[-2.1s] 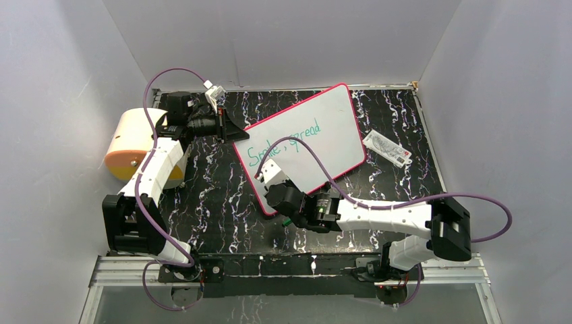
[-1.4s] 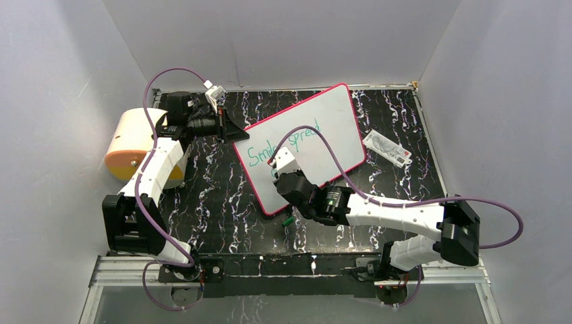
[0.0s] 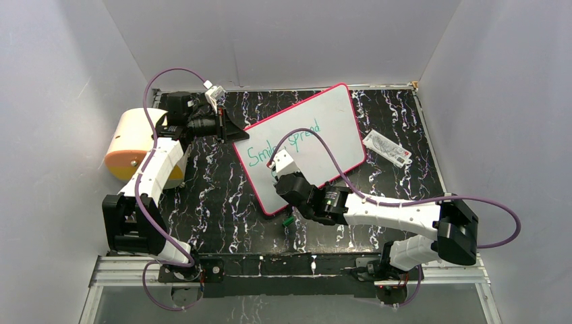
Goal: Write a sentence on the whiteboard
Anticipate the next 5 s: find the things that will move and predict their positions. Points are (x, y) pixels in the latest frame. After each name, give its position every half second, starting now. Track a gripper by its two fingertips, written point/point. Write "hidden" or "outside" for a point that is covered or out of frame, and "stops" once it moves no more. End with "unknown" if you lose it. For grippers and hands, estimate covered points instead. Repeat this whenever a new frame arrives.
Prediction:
green marker: (278, 185) hidden hidden hidden hidden (283, 179) (285, 178) stops
robot's right gripper: (288, 183)/(290, 181) (290, 187)/(292, 185) (293, 186)/(295, 184) (294, 181)/(296, 180) (292, 176)/(294, 175) (295, 172)/(297, 171) (294, 173)/(296, 172) (295, 174)/(297, 172) (297, 180)/(299, 178) stops

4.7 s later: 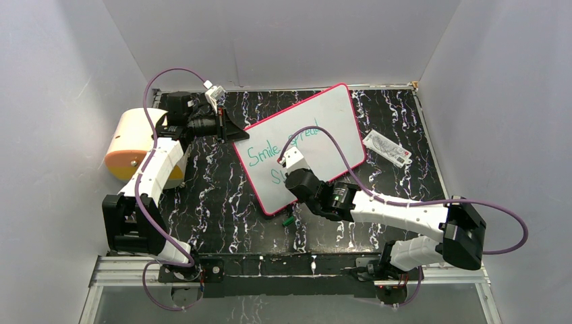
green marker: (289, 182) (288, 180) (288, 179) (288, 176) (290, 175) (293, 177) (297, 178) (302, 175) stops
robot's right gripper: (298, 182)/(300, 180) (296, 179)/(298, 177) (296, 176)/(299, 174) (296, 173)/(298, 172) (299, 171)/(301, 170) (302, 177)/(305, 175) (304, 180)/(306, 179) (308, 174)/(310, 173) (308, 169)/(310, 168) stops

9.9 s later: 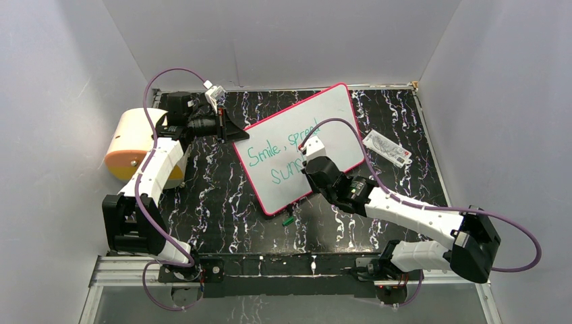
green marker: (306, 172) (306, 172) (307, 170) (306, 167) (306, 166) (308, 166) (309, 168) (312, 166) (317, 162) stops
robot's right gripper: (311, 174)/(314, 173) (311, 174)/(314, 173) (311, 171)/(313, 170) (311, 168)/(313, 167) (311, 163)/(314, 162) (314, 165)/(316, 164) (316, 171)/(318, 170) (319, 171)/(321, 170) (320, 162)/(323, 161) (318, 160)/(320, 159) (317, 158)/(319, 157)

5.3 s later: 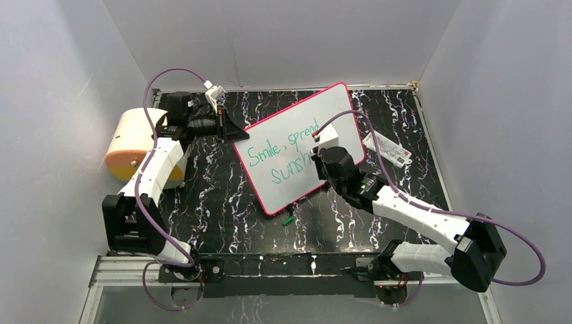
robot's right gripper: (317, 158)/(320, 157) (319, 161)/(321, 160) (319, 162)/(321, 161) (321, 168)/(323, 167) (323, 165)/(325, 164) (322, 160)/(324, 159) (322, 161)/(324, 160) (325, 168)/(328, 167) (325, 166)/(328, 165) (323, 162)/(326, 161) (323, 158)/(325, 157)

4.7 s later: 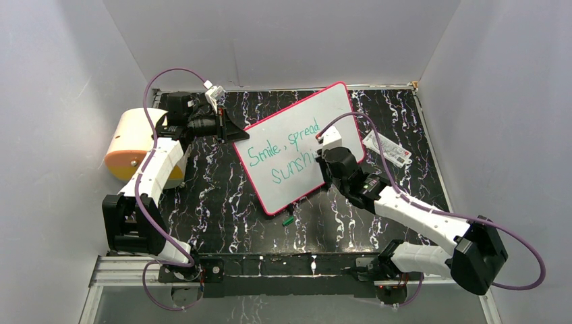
green marker: (320, 159) (321, 156) (323, 155) (324, 158) (327, 157) (330, 153) (333, 149) stops
robot's right gripper: (323, 161)/(325, 160) (324, 157)/(326, 156) (326, 157)/(329, 156) (330, 165)/(332, 165) (331, 159)/(333, 159) (330, 157)/(333, 156) (334, 153)/(337, 153) stops

